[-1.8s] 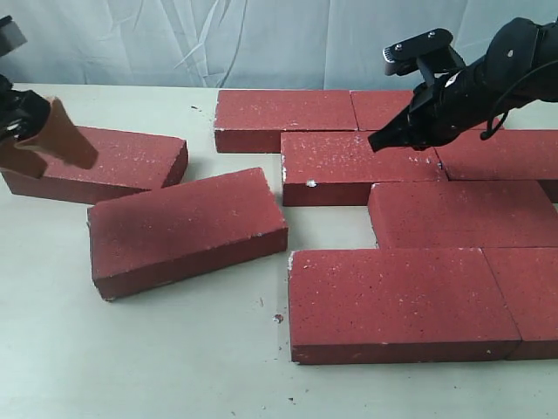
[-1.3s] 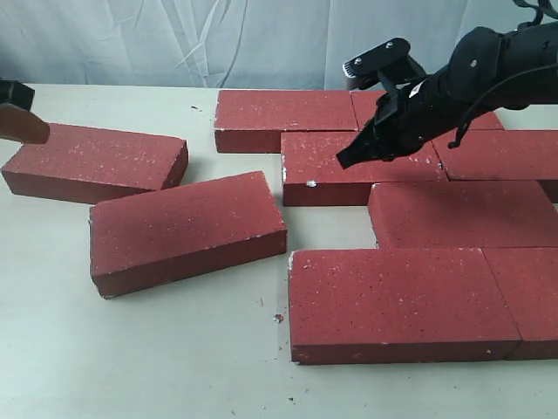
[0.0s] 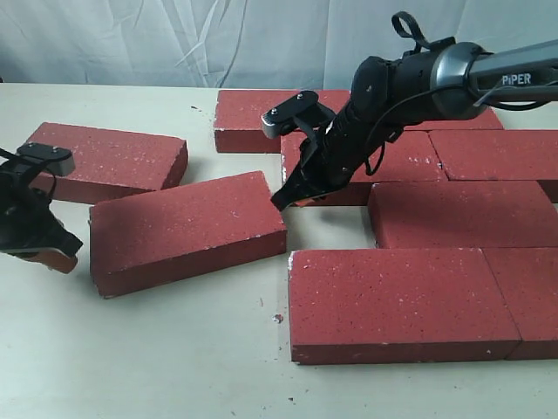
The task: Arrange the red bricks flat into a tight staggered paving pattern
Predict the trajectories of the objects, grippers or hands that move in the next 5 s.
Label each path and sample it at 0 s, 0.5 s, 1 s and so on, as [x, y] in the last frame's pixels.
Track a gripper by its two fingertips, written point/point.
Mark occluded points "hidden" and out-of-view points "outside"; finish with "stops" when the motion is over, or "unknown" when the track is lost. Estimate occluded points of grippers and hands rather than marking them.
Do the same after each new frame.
robot's left gripper: [67, 266]/[68, 266] [81, 257]/[81, 257] [80, 242]/[80, 242] [87, 235]/[87, 235] [101, 226]/[101, 226] [101, 219]/[102, 219] [84, 235]/[84, 235] [93, 226]/[93, 226] stops
robot's right gripper: [300, 199]/[300, 199] [296, 208]/[296, 208] [269, 226]/[269, 226] [277, 224]/[277, 224] [293, 228]/[293, 228] [312, 219]/[312, 219] [328, 201]/[328, 201] [305, 197]/[305, 197] [298, 187]/[298, 187] [309, 202]/[309, 202] [299, 208]/[299, 208]

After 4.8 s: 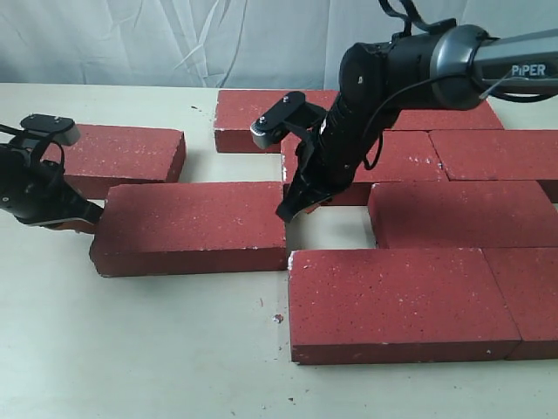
robot's left gripper: [93, 225]/[93, 225] [93, 225]/[93, 225] [95, 230]/[95, 230] [98, 228]/[98, 228] [99, 225]/[100, 225] [86, 236]/[87, 236] [89, 239]/[89, 239] [89, 239]/[90, 240] [92, 243]/[92, 243] [96, 244]/[97, 244] [92, 248]/[92, 248]
robot's right gripper: [305, 207]/[305, 206] [292, 208]/[292, 208] [290, 207]/[290, 207] [299, 209]/[299, 209] [296, 198]/[296, 198] [300, 198]/[300, 198] [295, 206]/[295, 206] [294, 218]/[294, 218] [294, 221]/[294, 221] [296, 226]/[296, 226] [285, 231]/[285, 231]

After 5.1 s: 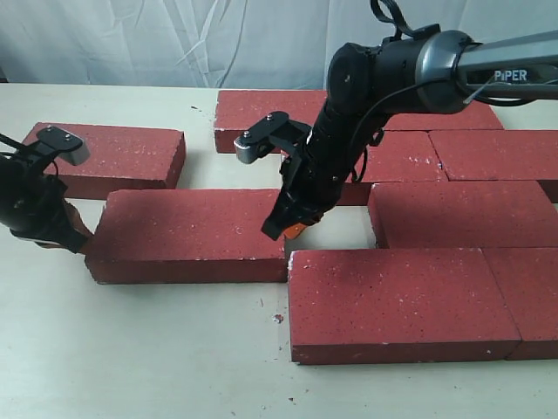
red brick: [187, 235] [190, 236] [190, 236] [190, 234] [190, 233] [191, 233] [192, 234] [195, 235] [196, 235] [198, 235] [205, 234]
robot's left gripper: [92, 248]/[92, 248] [94, 251]/[94, 251] [93, 252]/[93, 252] [92, 247]/[92, 247] [92, 230]/[92, 230] [94, 231]/[94, 231] [95, 233]/[95, 233] [97, 236]/[97, 236] [87, 230]/[88, 230] [93, 234]/[93, 235] [114, 229]/[114, 229]
robot's right gripper: [285, 234]/[285, 234] [290, 229]/[291, 229] [303, 214]/[303, 214] [254, 216]/[254, 215] [258, 288]/[258, 287] [271, 270]/[271, 270] [277, 266]/[277, 266] [283, 265]/[283, 264] [321, 208]/[321, 207] [375, 157]/[375, 157] [369, 151]/[369, 151]

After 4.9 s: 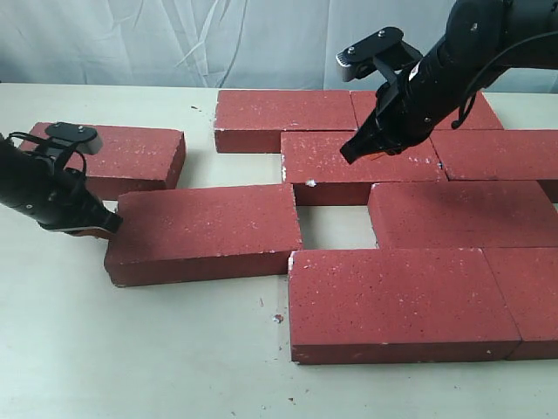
red brick: [204, 234] [207, 233] [224, 231] [255, 229] [280, 228] [288, 227] stops
robot's left gripper: [110, 231]/[111, 231] [115, 225]/[116, 225] [129, 225]/[130, 225] [167, 227]/[167, 227] [185, 225]/[185, 225] [201, 224]/[201, 224] [197, 220]/[198, 220] [192, 222]/[193, 222] [172, 212]/[172, 213] [84, 119]/[84, 119] outside
robot's right gripper: [370, 152]/[370, 152] [368, 151]/[368, 151] [367, 150]/[368, 150] [367, 150]/[367, 150] [365, 149]/[365, 149] [365, 148]/[365, 148] [364, 148]/[365, 148] [363, 147]/[363, 147] [360, 159]/[360, 159] [339, 156]/[339, 156] [337, 152]/[337, 152]

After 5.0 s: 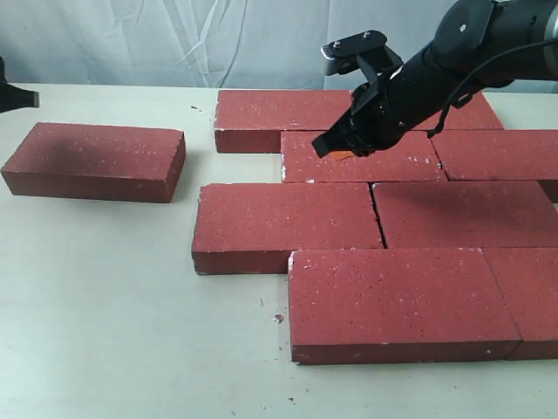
red brick: [95, 161] [95, 161] [100, 168] [104, 173] [104, 173] [104, 173] [104, 173] [104, 173] [108, 172] [112, 171] [114, 171]
robot's left gripper: outside [92, 114]/[92, 114] [108, 133]/[108, 133] [98, 121]/[98, 121] outside outside outside outside/[0, 165] [17, 173]/[17, 173] [20, 176]/[21, 176] [25, 182]/[25, 182]
robot's right gripper: [337, 152]/[337, 152] [335, 147]/[336, 147] [335, 145]/[336, 145] [335, 146]/[335, 146] [327, 154]/[327, 154] [276, 163]/[276, 163] [275, 162]/[275, 162] stops

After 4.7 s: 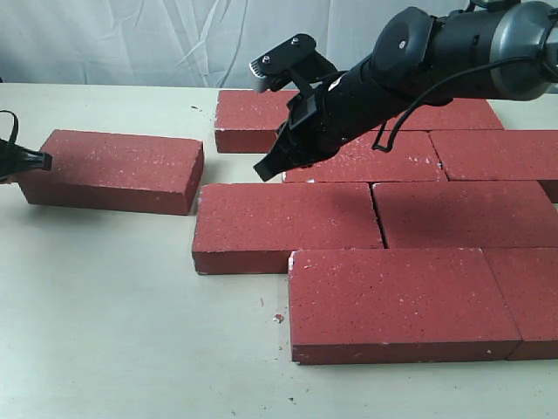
red brick: [112, 171] [115, 170] [117, 170] [118, 169] [118, 168] [127, 167] [141, 166] [156, 167] [170, 168] [176, 168] [176, 168]
robot's left gripper: [21, 176]/[21, 176] [27, 184]/[28, 184] [7, 172]/[7, 172] [2, 163]/[3, 163] [34, 162]/[34, 162] [50, 162]/[51, 162] [65, 163]/[65, 163] [75, 164]/[75, 164] [85, 167]/[85, 167] [96, 166]/[96, 166] [92, 165]/[92, 165]
robot's right gripper: [276, 158]/[276, 158] [277, 156]/[277, 156] [252, 129]/[252, 129] [219, 154]/[219, 154] [205, 168]/[205, 168] [211, 168]/[211, 168] [228, 166]/[228, 166] [263, 158]/[264, 158] [282, 136]/[282, 136] [266, 126]/[266, 126] [301, 114]/[301, 114]

